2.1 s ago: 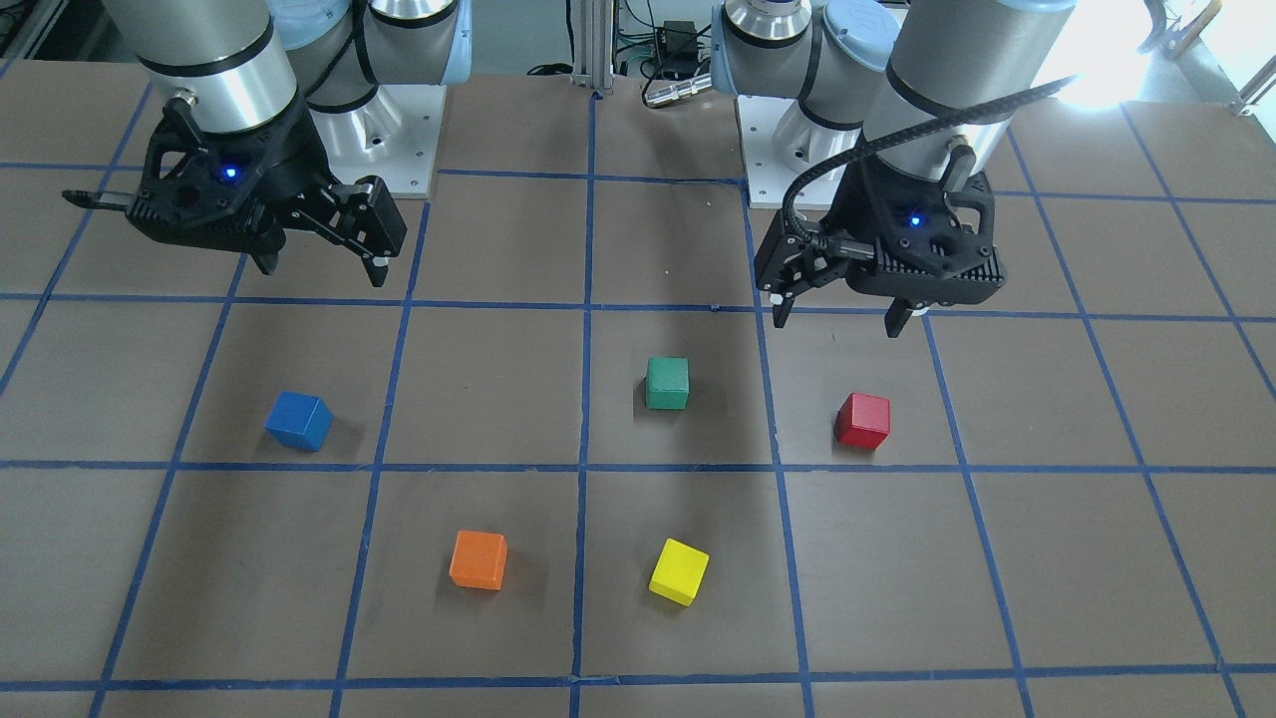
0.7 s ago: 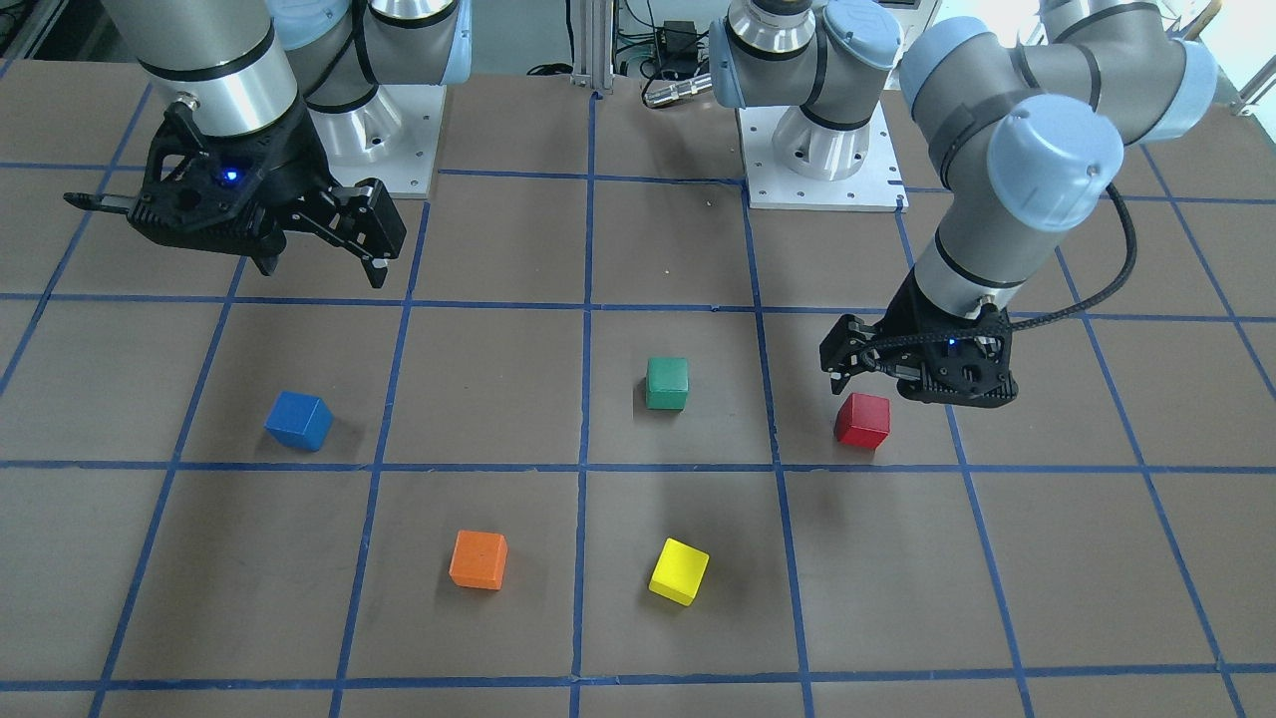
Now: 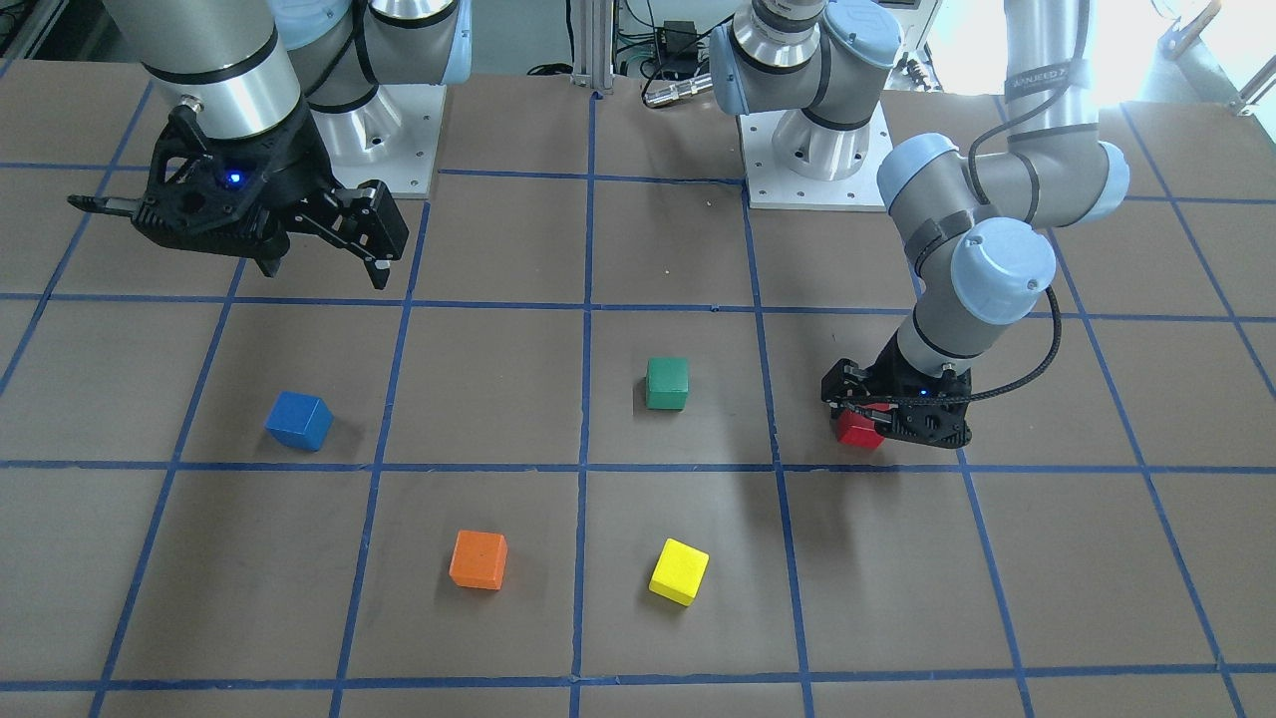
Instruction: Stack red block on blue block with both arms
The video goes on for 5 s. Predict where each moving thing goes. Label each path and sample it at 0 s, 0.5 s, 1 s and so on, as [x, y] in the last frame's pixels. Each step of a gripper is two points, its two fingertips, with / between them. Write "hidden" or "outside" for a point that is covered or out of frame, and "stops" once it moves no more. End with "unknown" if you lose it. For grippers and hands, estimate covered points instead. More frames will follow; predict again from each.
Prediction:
red block: [863, 421] [834, 425] [804, 430] [774, 435] [619, 408] [563, 418] [532, 429] stops
robot's left gripper: [907, 424]/[837, 413] [899, 422]/[835, 411] [886, 428]/[845, 420] [802, 433]/[757, 423] [640, 402]/[594, 396] [574, 413]/[531, 410] [553, 422]/[509, 420] [568, 419]/[495, 415] [650, 427]/[570, 424] [791, 375]/[703, 372] [887, 334]/[795, 330]
robot's right gripper: [380, 280]/[280, 269] [380, 280]/[281, 269] [380, 280]/[281, 269] [380, 280]/[281, 269] [379, 280]/[280, 269] [379, 278]/[280, 267] [379, 278]/[279, 267] [380, 278]/[280, 267] [419, 281]/[327, 271] [478, 331]/[397, 320] [552, 397]/[480, 384]

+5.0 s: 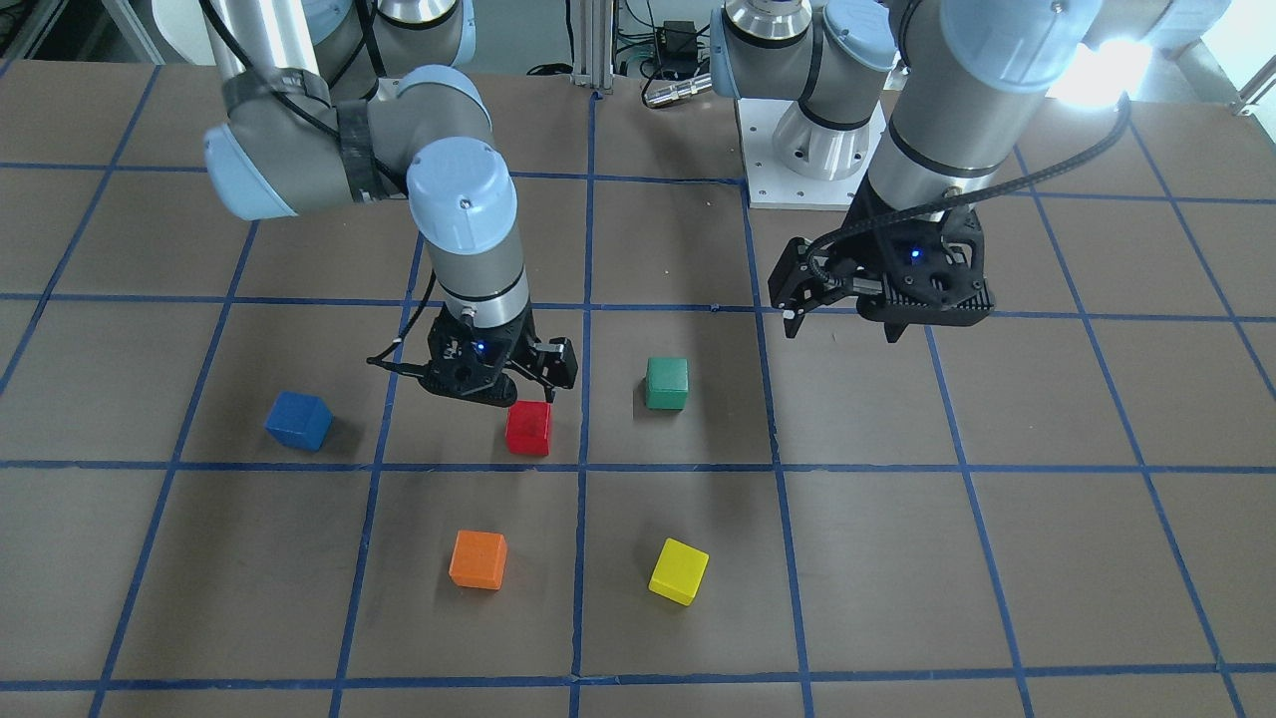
red block: [530, 429] [530, 429] [530, 429] [525, 433] [456, 428] [361, 417] [322, 412] [300, 408] [288, 406] [282, 403] [275, 403]
robot's right gripper: [547, 392]/[475, 380] [567, 412]/[498, 398] [565, 418]/[500, 405] [551, 429]/[510, 423] [494, 420]/[451, 415] [393, 408]/[348, 402] [327, 408]/[282, 403] [316, 404]/[271, 398] [312, 400]/[267, 394] stops

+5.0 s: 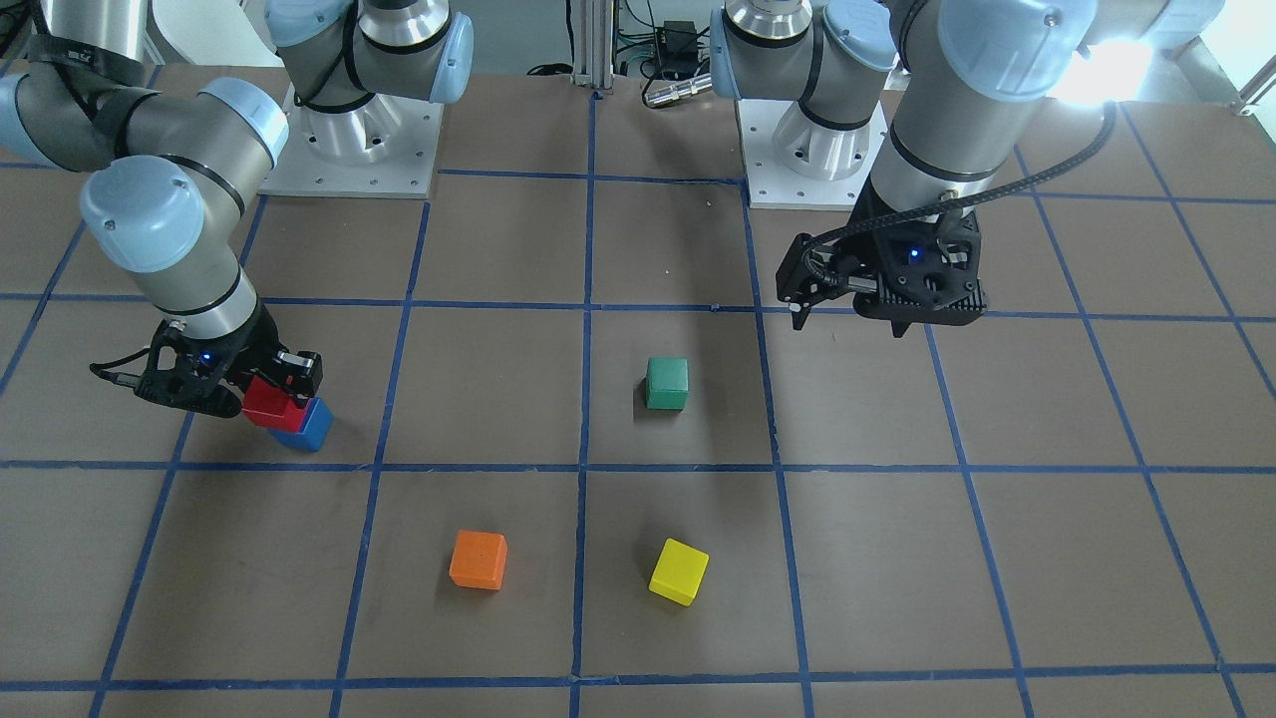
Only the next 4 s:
robot's right gripper: [302, 401]/[259, 393] [305, 404]/[262, 396] [307, 405]/[262, 397] [311, 403]/[241, 390] [297, 325]/[211, 312] [320, 269]/[223, 260] [329, 276]/[231, 266] stops

